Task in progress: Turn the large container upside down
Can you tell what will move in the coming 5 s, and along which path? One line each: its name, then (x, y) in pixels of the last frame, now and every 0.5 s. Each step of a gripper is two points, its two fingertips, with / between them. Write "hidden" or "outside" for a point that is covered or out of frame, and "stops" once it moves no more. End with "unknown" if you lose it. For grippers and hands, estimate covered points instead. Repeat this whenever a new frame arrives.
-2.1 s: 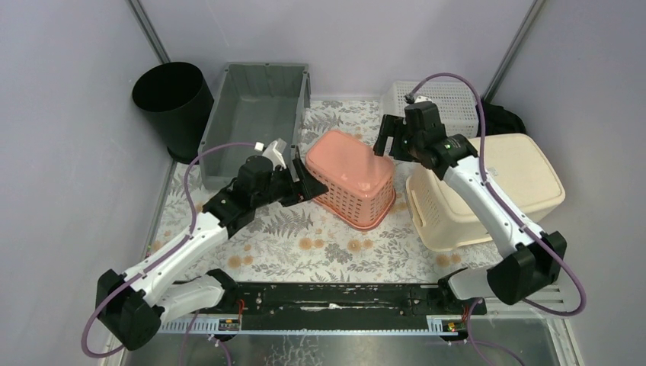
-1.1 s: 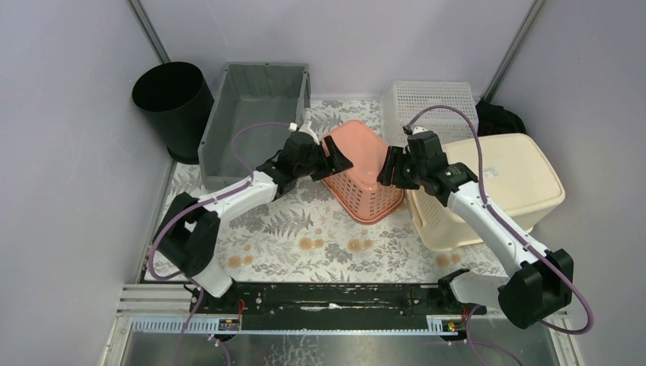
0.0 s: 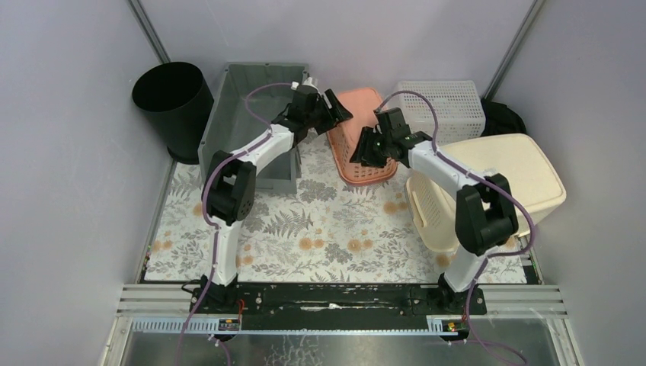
pink perforated basket: (362, 136) (352, 122) (360, 116) (367, 124) (363, 127) (360, 127) (360, 127) (361, 127) (361, 127) (368, 118) (377, 111)
cream plastic basket: (484, 191) (484, 191) (484, 191) (480, 188) (468, 178) (460, 169) stops
left gripper: (329, 90)/(352, 117) (321, 81)/(344, 106) (329, 71)/(352, 96) (333, 75)/(358, 102) (331, 73)/(356, 101) (331, 65)/(358, 94) (326, 59)/(355, 86) (303, 64)/(332, 91) (275, 106)/(298, 135) (272, 140)/(296, 168) (275, 149)/(300, 176)
right gripper: (352, 161)/(369, 166) (345, 143)/(365, 150) (409, 131)/(427, 138) (434, 132)/(451, 144) (437, 117)/(454, 133) (439, 109)/(457, 127) (428, 114)/(451, 134) (396, 121)/(421, 138) (339, 137)/(357, 141) (323, 132)/(338, 131) (332, 116)/(347, 117)

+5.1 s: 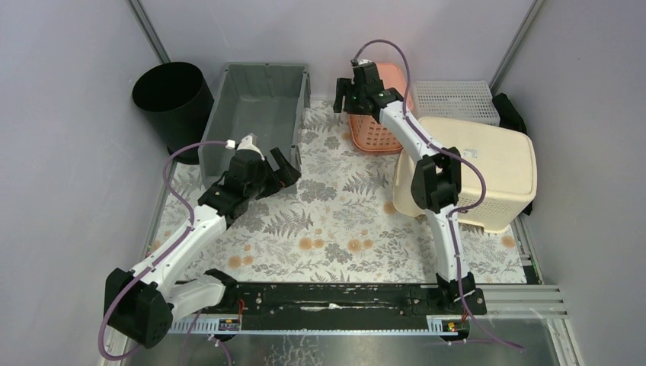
large grey bin: (254, 126) (254, 126) (254, 126) (259, 128) (273, 132) (279, 135) (281, 135) (281, 135) (281, 135) (283, 136) (288, 139)
left gripper: (276, 149)/(301, 176) (286, 137)/(306, 165) (293, 143)/(308, 160) (303, 164)/(315, 168) (322, 179)/(334, 182) (335, 195)/(348, 204) (333, 172)/(352, 196) (314, 167)/(337, 194) (293, 176)/(319, 202) (285, 180)/(313, 205) (287, 181)/(313, 206)
right gripper: (336, 111)/(350, 113) (341, 107)/(362, 113) (348, 124)/(372, 131) (352, 142)/(376, 149) (353, 145)/(378, 151) (353, 145)/(378, 152) (343, 153)/(366, 156) (335, 160)/(354, 161) (330, 164)/(343, 166) (330, 174)/(341, 176) (337, 179)/(347, 182)

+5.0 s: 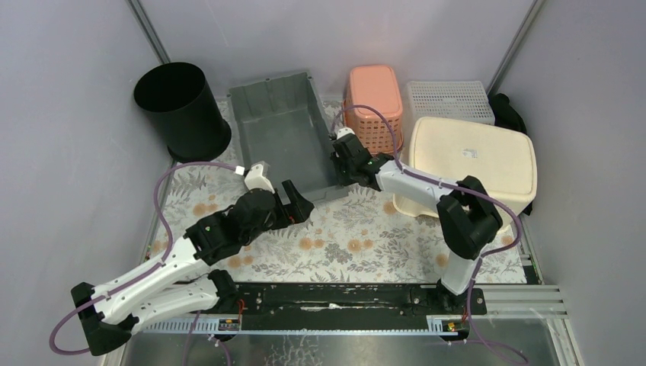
large grey bin: (289, 140) (306, 155) (310, 157) (311, 157) (311, 159) (312, 161) (312, 162) (312, 163) (309, 160) (306, 157) (301, 152)
left gripper: (287, 181)/(313, 206) (289, 183)/(314, 208) (289, 183)/(314, 208) (289, 183)/(314, 208) (286, 183)/(312, 208) (282, 183)/(310, 207) (282, 183)/(311, 207) (276, 178)/(306, 200) (269, 176)/(300, 197) (263, 177)/(296, 196) (248, 179)/(283, 195)
right gripper: (337, 179)/(347, 182) (357, 200)/(366, 203) (360, 205)/(369, 208) (362, 207)/(371, 210) (358, 209)/(371, 210) (353, 211)/(371, 210) (357, 207)/(371, 207) (361, 202)/(371, 205) (358, 189)/(367, 191) (352, 172)/(361, 174) (344, 165)/(357, 167)

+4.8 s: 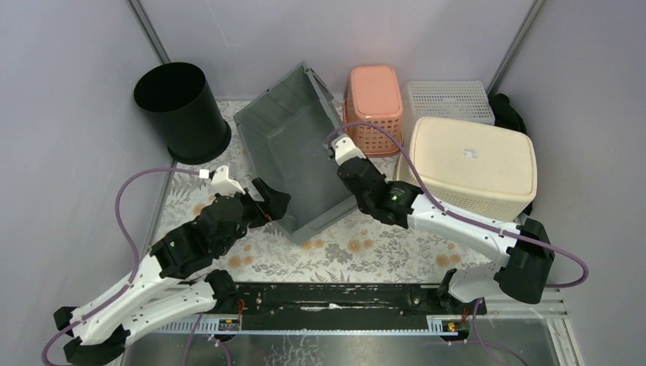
large grey bin: (300, 154) (305, 149) (319, 140) (315, 143) (310, 147) (304, 152) (301, 157) stops
left gripper: (256, 179)/(291, 196) (230, 180)/(269, 193) (232, 179)/(269, 193) (230, 180)/(268, 194) (228, 181)/(266, 194) (231, 179)/(268, 193) (236, 176)/(272, 191) (255, 156)/(284, 178) (245, 121)/(279, 144) (244, 125)/(287, 147) (241, 128)/(290, 144)
right gripper: (341, 169)/(350, 166) (348, 159)/(371, 170) (352, 162)/(368, 155) (340, 167)/(357, 158) (324, 170)/(344, 160) (310, 189)/(333, 186) (302, 223)/(327, 231) (314, 206)/(331, 225) (337, 179)/(349, 203) (344, 174)/(358, 197) (354, 168)/(369, 183)

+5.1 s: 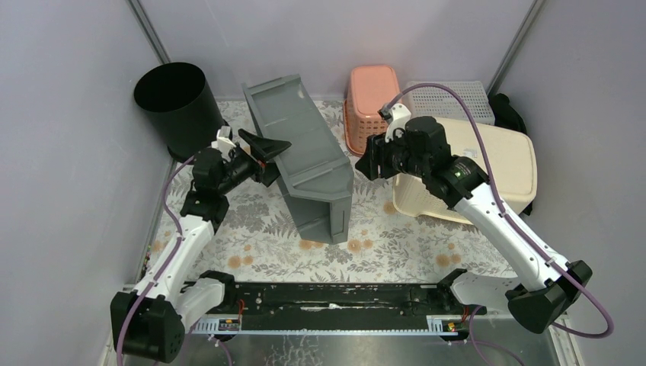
left gripper: (240, 129)/(291, 144) (237, 135)/(288, 145) (236, 145)/(286, 151) (241, 149)/(291, 153) (245, 151)/(292, 154) (249, 154)/(294, 156) (247, 155)/(293, 158) (245, 156)/(291, 161) (241, 157)/(289, 163) (236, 158)/(285, 165) (235, 158)/(281, 167)

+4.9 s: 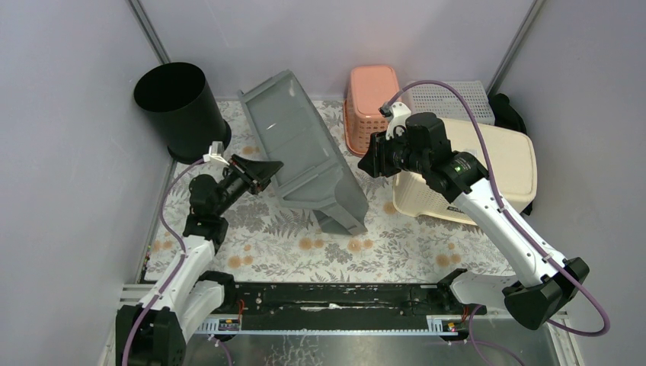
large grey bin: (304, 154) (312, 153) (314, 161) (314, 160) (315, 159) (314, 153) (318, 142) (318, 137) (315, 133) (307, 129) (307, 129)
left gripper: (234, 156)/(283, 164) (240, 176)/(278, 189) (246, 189)/(280, 207) (246, 180)/(281, 197) (246, 163)/(281, 180) (246, 146)/(278, 163) (250, 124)/(275, 139) (249, 106)/(277, 125) (244, 91)/(277, 112) (240, 84)/(269, 109) (228, 62)/(253, 91)
right gripper: (359, 165)/(374, 177) (358, 165)/(374, 177) (357, 166)/(372, 178) (356, 175)/(369, 184) (360, 191)/(369, 197) (357, 195)/(367, 200) (333, 195)/(343, 200) (321, 191)/(332, 194) (307, 187)/(320, 189) (294, 184)/(309, 185) (303, 187)/(319, 191)

